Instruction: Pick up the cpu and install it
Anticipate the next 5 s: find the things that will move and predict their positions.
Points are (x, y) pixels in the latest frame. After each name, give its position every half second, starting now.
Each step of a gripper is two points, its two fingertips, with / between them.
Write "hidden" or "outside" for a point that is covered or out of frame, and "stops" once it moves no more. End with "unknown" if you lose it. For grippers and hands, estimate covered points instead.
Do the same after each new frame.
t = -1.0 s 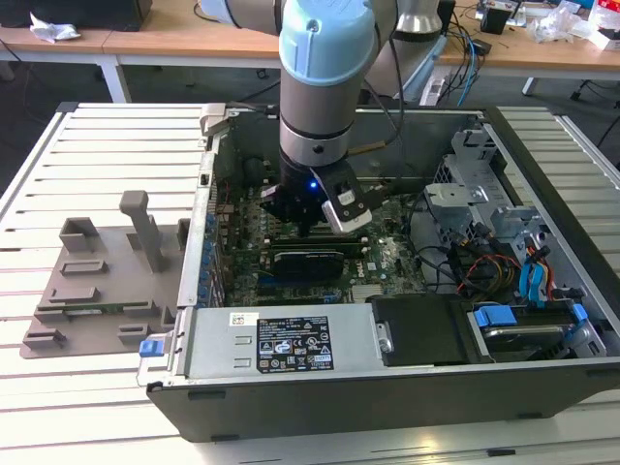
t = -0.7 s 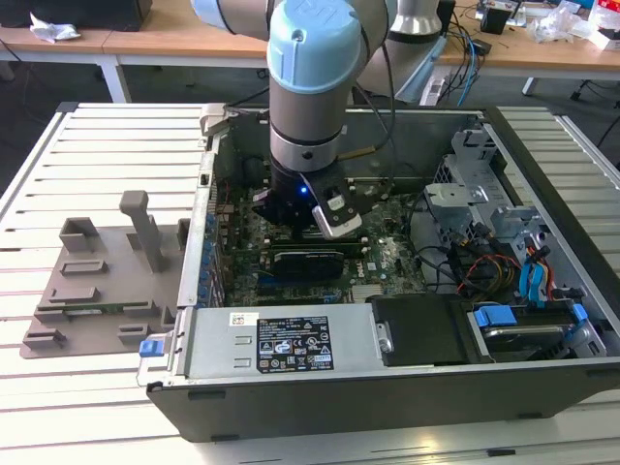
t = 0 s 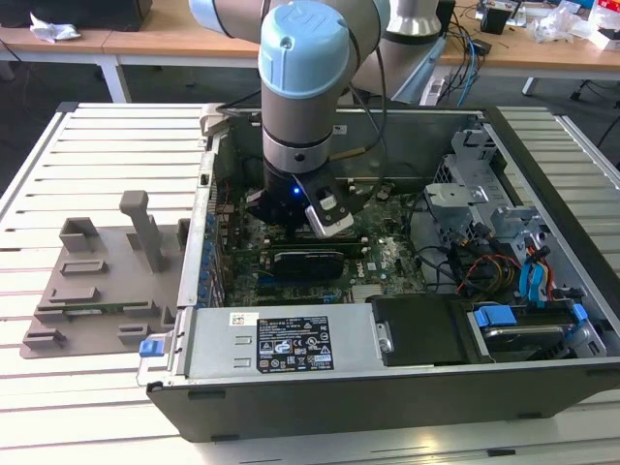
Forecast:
gripper: (291, 235)/(290, 235) (290, 234)/(289, 234) (290, 232)/(290, 232) (290, 234)/(290, 234) (290, 232)/(290, 232) (296, 231)/(296, 231) (303, 231)/(303, 231) (310, 230)/(310, 231) (316, 230)/(316, 230) (320, 229)/(319, 229) (324, 228)/(323, 228)

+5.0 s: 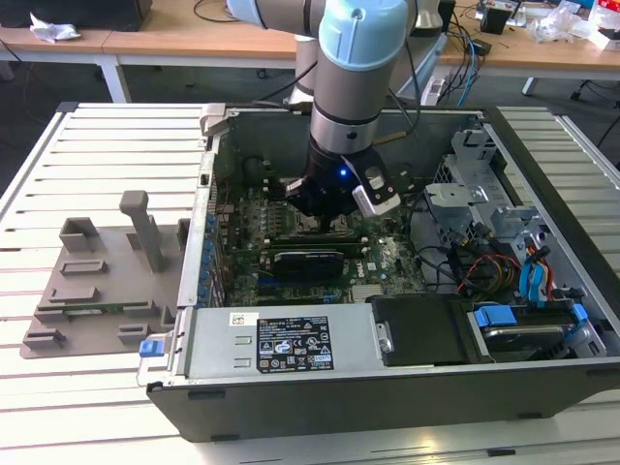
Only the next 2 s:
gripper: (324, 228)/(323, 228) (325, 222)/(325, 222) (326, 215)/(325, 215) stops

